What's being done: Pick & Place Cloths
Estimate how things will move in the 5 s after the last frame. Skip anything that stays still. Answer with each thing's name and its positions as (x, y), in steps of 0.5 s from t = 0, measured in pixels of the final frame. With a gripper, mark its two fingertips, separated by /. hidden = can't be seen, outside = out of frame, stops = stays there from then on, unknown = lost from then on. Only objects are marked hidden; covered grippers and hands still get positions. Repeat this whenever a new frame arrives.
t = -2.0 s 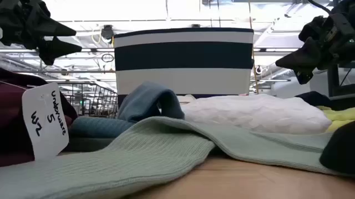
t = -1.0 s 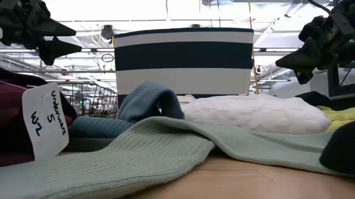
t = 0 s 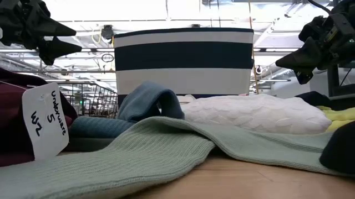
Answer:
robot's right gripper: (276, 64)/(276, 64) (276, 64)/(276, 64) (275, 59)/(275, 60) (274, 51)/(274, 52) outside outside outside outside outside outside outside

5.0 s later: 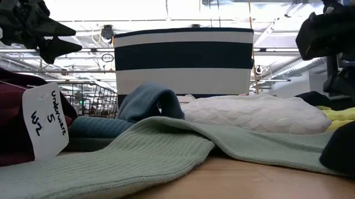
black sock: (341, 149) (340, 151) (339, 153) (337, 156) (338, 156) (343, 130) (313, 54) (251, 23) hidden hidden hidden
robot's left gripper: (83, 47)/(76, 33) (83, 47)/(76, 33) (83, 47)/(76, 33) (83, 48)/(76, 33) (83, 47)/(76, 33) (84, 37)/(78, 20) (84, 32)/(77, 13) (84, 26)/(76, 3) outside outside outside

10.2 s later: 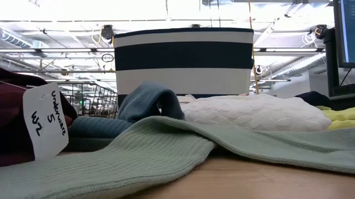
robot's right gripper: outside outside outside outside outside outside outside outside (247, 21)/(213, 42) (243, 56)/(214, 66) (242, 88)/(214, 91)

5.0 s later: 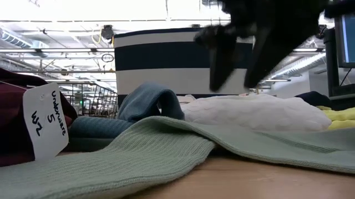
light green ribbed sock: (162, 155) (162, 155) (165, 153) (175, 141) hidden hidden hidden hidden hidden hidden hidden
robot's right gripper: (242, 88)/(214, 91) (239, 131)/(212, 125) (240, 132)/(226, 130) (233, 89)/(232, 90) outside outside outside outside outside outside outside

